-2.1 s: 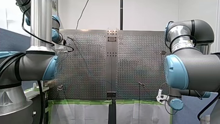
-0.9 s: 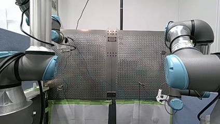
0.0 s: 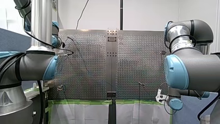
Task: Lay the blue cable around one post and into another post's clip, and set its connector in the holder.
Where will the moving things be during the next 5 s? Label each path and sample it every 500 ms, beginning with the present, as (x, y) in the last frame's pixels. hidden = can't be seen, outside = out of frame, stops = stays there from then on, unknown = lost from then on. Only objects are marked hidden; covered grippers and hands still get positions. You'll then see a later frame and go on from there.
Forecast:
robot's left gripper: (63, 46) (59, 53) (59, 54) (62, 64) (59, 71) (60, 75) (55, 77) (57, 73) (60, 73) (59, 70) (59, 59)

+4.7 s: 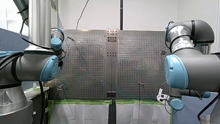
robot's left gripper: (59, 66) (59, 54) (58, 41) (64, 32) (66, 30) (66, 23) (66, 27) (63, 28) stops

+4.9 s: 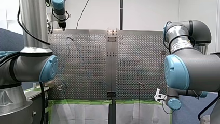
blue cable: (89, 75) (89, 75) (88, 75) (87, 76) (86, 76) (86, 76) stops
robot's left gripper: (63, 27) (69, 26) (79, 38) (83, 51) (87, 60) (93, 66) (101, 71) (113, 71) (124, 77) (128, 84) (128, 87)
robot's right gripper: (165, 99) (165, 99) (164, 99) (160, 95) (156, 94) (155, 92) stops

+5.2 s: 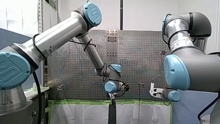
robot's left gripper: (128, 87) (126, 93) (122, 102) (118, 112) (116, 114) (119, 103) (119, 101) (118, 104) (119, 101) (116, 101) (116, 101)

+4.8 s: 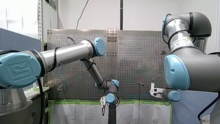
blue cable: (85, 77) (86, 77) (87, 77) (89, 76) (91, 76) (94, 76) stops
robot's left gripper: (116, 101) (116, 101) (118, 100) (123, 91) (126, 91) (129, 91) (132, 90) (132, 86) (131, 86) (130, 86) (128, 86)
robot's right gripper: (156, 92) (157, 92) (159, 92) (164, 90) (171, 90) (175, 89) (174, 88) (174, 87) (174, 86) (174, 84) (174, 83)

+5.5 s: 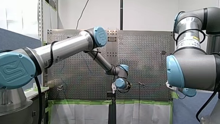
robot's left gripper: (128, 86) (129, 86) (128, 86) (129, 86) (129, 87) (128, 86) (127, 87) (128, 86) (130, 84) (131, 88) (138, 83)
robot's right gripper: (174, 83) (174, 83) (174, 83) (174, 82) (174, 82) (173, 82) (173, 81) (172, 81) (167, 81) stops

